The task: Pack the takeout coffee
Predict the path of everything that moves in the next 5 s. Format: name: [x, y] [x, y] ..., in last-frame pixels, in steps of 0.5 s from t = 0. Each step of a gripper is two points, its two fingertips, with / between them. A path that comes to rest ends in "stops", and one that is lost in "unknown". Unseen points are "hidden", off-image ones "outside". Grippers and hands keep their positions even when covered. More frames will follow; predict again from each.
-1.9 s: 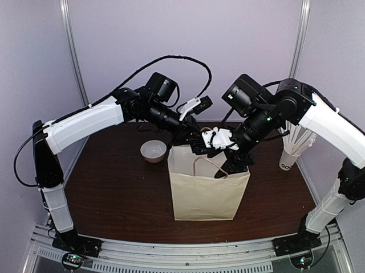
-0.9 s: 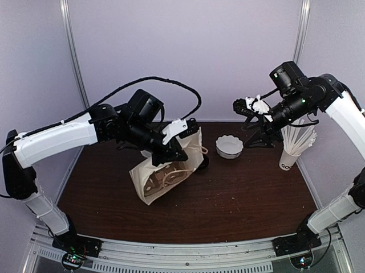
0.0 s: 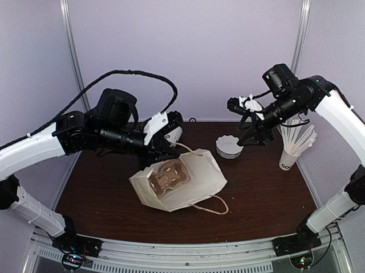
cream paper bag: [178, 180] [162, 184] [147, 178] [132, 173] [121, 169] stops
white coffee cup with black lid: [173, 135] [173, 135] [176, 136] [180, 137] [183, 138] [184, 138] [182, 138] [181, 138] stops
robot's left gripper: [178, 154]/[178, 155] [151, 135]/[152, 135] [126, 143]/[126, 143] [107, 139]/[108, 140] [101, 134]/[101, 134] [76, 97]/[91, 101] [169, 112]/[182, 126] [182, 135]/[202, 146] [180, 133]/[199, 140] [183, 119]/[203, 129] [193, 151]/[199, 158]
robot's right gripper: [239, 144]/[238, 129] [234, 140]/[236, 128] [220, 142]/[224, 132] [208, 137]/[213, 128] [211, 138]/[215, 128] [219, 135]/[223, 125] [232, 132]/[238, 124] [240, 128]/[248, 121] [238, 127]/[246, 121] [235, 130]/[242, 124] [239, 129]/[247, 124]

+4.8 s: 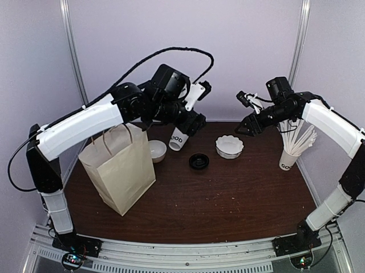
cream paper bag: [119, 168] [119, 168] [118, 167] [107, 164] [104, 164] [104, 163] [107, 162] stops
white coffee cup with black lid: [179, 138] [180, 137] [180, 137] [181, 137] [181, 137] [181, 137] [181, 137] [181, 138] [181, 138] [189, 124] [205, 132]
robot's left gripper: [191, 114]/[205, 126] [166, 187]/[166, 188] [154, 185]/[155, 185] [140, 183]/[140, 183] [151, 166]/[158, 171] [172, 140]/[189, 149] [170, 134]/[189, 140] [170, 139]/[188, 145] [172, 140]/[185, 144] [175, 132]/[187, 136] [199, 126]/[209, 136]
robot's right gripper: [236, 131]/[243, 125] [244, 126]/[252, 122] [245, 126]/[252, 122] [244, 128]/[251, 124] [245, 128]/[252, 124] [245, 129]/[252, 125] [245, 130]/[252, 126] [244, 130]/[251, 126] [244, 130]/[251, 126] [245, 130]/[252, 125] [247, 108]/[252, 105]

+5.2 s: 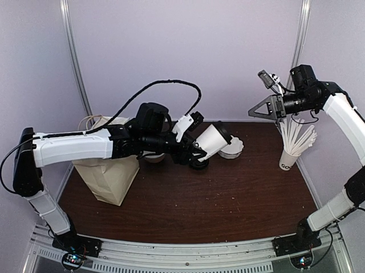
white coffee cup with black lid: [212, 141] [213, 142] [214, 144] [216, 148] [218, 151] [222, 153] [227, 154] [233, 156] [256, 168] [263, 179] [263, 179]
robot's left gripper: [198, 142]/[205, 154] [198, 143]/[204, 156] [200, 146]/[205, 159] [202, 150]/[206, 162] [203, 152]/[207, 165] [203, 152]/[208, 167] [169, 115]/[183, 132] [83, 121]/[107, 126] [77, 142]/[101, 146] [96, 142]/[118, 145] [118, 144]/[125, 146]
robot's right gripper: [250, 113]/[251, 112] [244, 140]/[242, 137] [234, 141]/[233, 138] [232, 141]/[231, 137] [231, 145]/[231, 140] [231, 148]/[232, 142] [240, 144]/[243, 138] [242, 152]/[247, 143] [258, 169]/[263, 156] [263, 179]/[268, 164] [263, 176]/[270, 158]

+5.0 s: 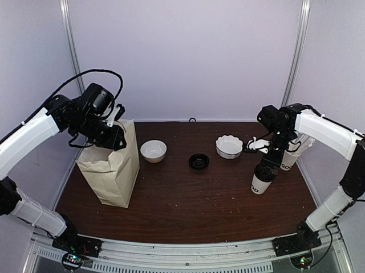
cream paper bag: [111, 163] [120, 169] [145, 185] [143, 182] [136, 175] [163, 180] [172, 178] [179, 173] [180, 174] [184, 176] [193, 178]
brown cardboard cup carrier: hidden hidden [155, 199] hidden [145, 183] [170, 192] [177, 191] hidden hidden hidden [192, 191]
robot's left gripper: [116, 144]/[125, 145] [139, 144]/[139, 144] [169, 159]/[169, 160] [149, 127]/[161, 139] [151, 126]/[165, 138] [169, 139]/[181, 151] [159, 139]/[174, 152] [146, 117]/[162, 129] [132, 114]/[150, 126] [127, 112]/[142, 126] [165, 135]/[171, 148]
robot's right gripper: [263, 178]/[269, 159] [256, 159]/[262, 141] [232, 148]/[228, 125] [213, 150]/[208, 127] [207, 157]/[201, 134] [211, 160]/[204, 136] [209, 157]/[207, 135] [196, 153]/[200, 133] [191, 143]/[194, 139] [191, 140]/[191, 140] [192, 145]/[192, 145]

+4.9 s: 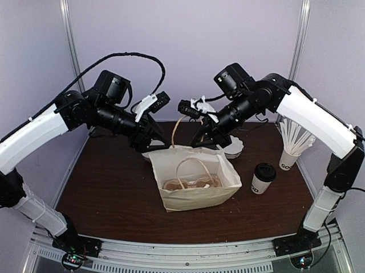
robot's left gripper: [163, 133]/[169, 146] [178, 146]/[179, 149] [180, 147]/[180, 148] [175, 144]/[175, 144] [171, 145]/[172, 145] [173, 146]/[174, 146] [171, 144]/[171, 144] [172, 143]/[173, 143] [171, 141]/[176, 145] [180, 138]/[183, 141] [178, 139]/[182, 142]
robot's right gripper: [192, 145]/[192, 145] [192, 146]/[192, 146] [193, 147]/[193, 146] [213, 139]/[212, 120] [215, 163]/[210, 143] [199, 182]/[191, 162] [199, 181]/[199, 181] [211, 203]/[209, 201] [208, 198]/[205, 194] [208, 197]/[205, 193] [206, 190]/[203, 186]

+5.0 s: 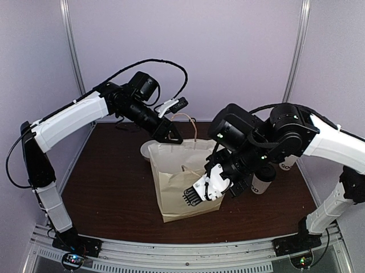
cream paper bag: [188, 179] [188, 179] [187, 178] [183, 173] [180, 174] [177, 174] stops
brown cardboard cup carrier: hidden hidden hidden [179, 187] [174, 187] stops
robot's left gripper: [178, 139]/[181, 143] [178, 142]/[178, 143] [178, 144]/[178, 144] [173, 140]/[173, 141] [173, 145]/[173, 146] stops
robot's right gripper: [206, 190]/[203, 186] [207, 190]/[203, 184] [217, 165]/[208, 140] [248, 145]/[246, 123] [264, 166]/[268, 149] [266, 171]/[269, 156] [266, 175]/[268, 161] [266, 176]/[267, 162] [266, 178]/[267, 163] [266, 178]/[267, 162] [268, 177]/[269, 160]

